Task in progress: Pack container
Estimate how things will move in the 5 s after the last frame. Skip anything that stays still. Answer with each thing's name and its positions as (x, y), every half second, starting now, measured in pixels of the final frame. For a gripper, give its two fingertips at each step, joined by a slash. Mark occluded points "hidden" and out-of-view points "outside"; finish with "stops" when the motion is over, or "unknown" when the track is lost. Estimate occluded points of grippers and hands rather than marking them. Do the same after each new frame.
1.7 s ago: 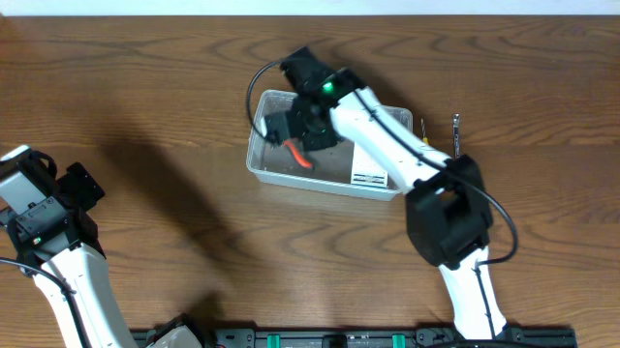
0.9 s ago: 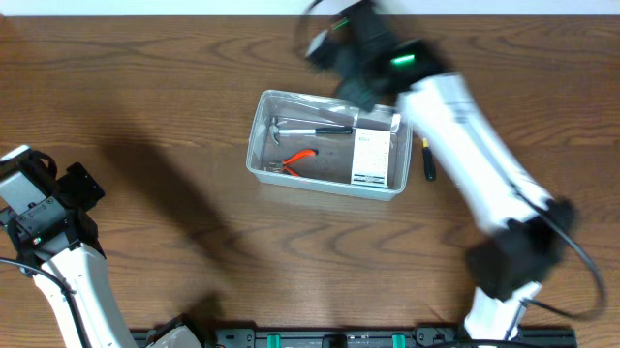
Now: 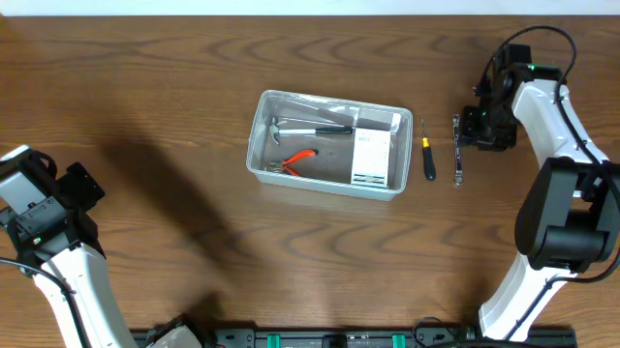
silver wrench: (457, 150) (460, 149) (463, 149) (464, 149) (459, 102) (351, 114) (304, 132) (303, 142) (307, 148) stops
robot's right gripper: (460, 142)/(478, 146) (457, 154)/(467, 156) (458, 157)/(465, 158) (461, 157)/(463, 158) (463, 121)/(465, 122) (333, 116)/(334, 114) (308, 135)/(308, 133) (309, 144)/(309, 142) (320, 134)/(323, 120) (455, 56)/(485, 48) (432, 155)/(453, 158)

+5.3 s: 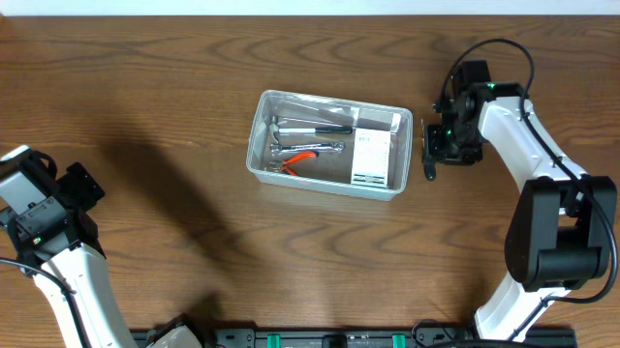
black and yellow screwdriver: (427, 152) (427, 152) (427, 150) (433, 148) (439, 131) (380, 86) (335, 130) (319, 159) (321, 167) (320, 172) (319, 172)
robot's right gripper: (424, 160)/(443, 162) (424, 175)/(435, 176) (421, 172)/(436, 174) (431, 167)/(436, 167) (433, 161)/(440, 162) (395, 77)/(403, 73) (335, 151)/(336, 143) (330, 165)/(330, 159) (339, 173)/(340, 167) (342, 183)/(343, 166) (338, 145)/(343, 126)

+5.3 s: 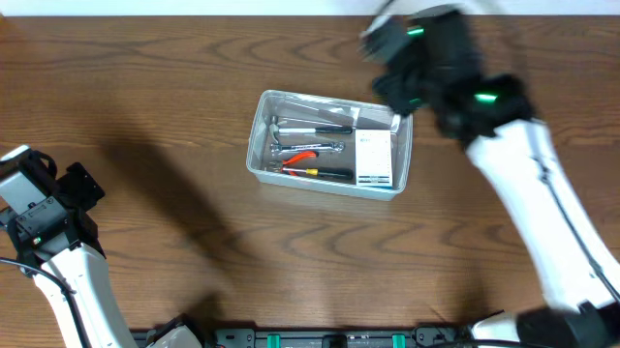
robot's left gripper: (22, 199)/(74, 169) (22, 199)/(74, 169) (22, 199)/(74, 169) (22, 199)/(74, 169) (22, 199)/(74, 169) (22, 199)/(74, 169) (22, 199)/(74, 169) (22, 199)/(74, 169) (22, 199)/(74, 169) (22, 199)/(74, 169) (24, 174)/(88, 146)
robot's right gripper: (373, 81)/(399, 57) (488, 48)/(557, 43) (485, 75)/(553, 70) (489, 125)/(555, 121) (537, 203)/outside (454, 227)/(510, 218) (437, 241)/(486, 233) (434, 245)/(481, 237) stops

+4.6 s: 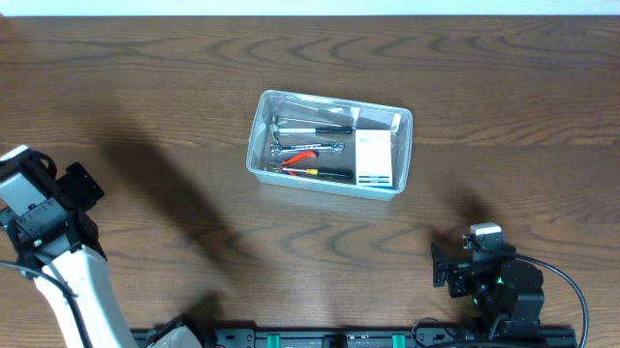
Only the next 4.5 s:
robot's left gripper: (20, 198)/(73, 168) (22, 175)/(87, 146) (107, 158)/(171, 150) (157, 178)/(212, 178) (170, 193)/(220, 193) stops

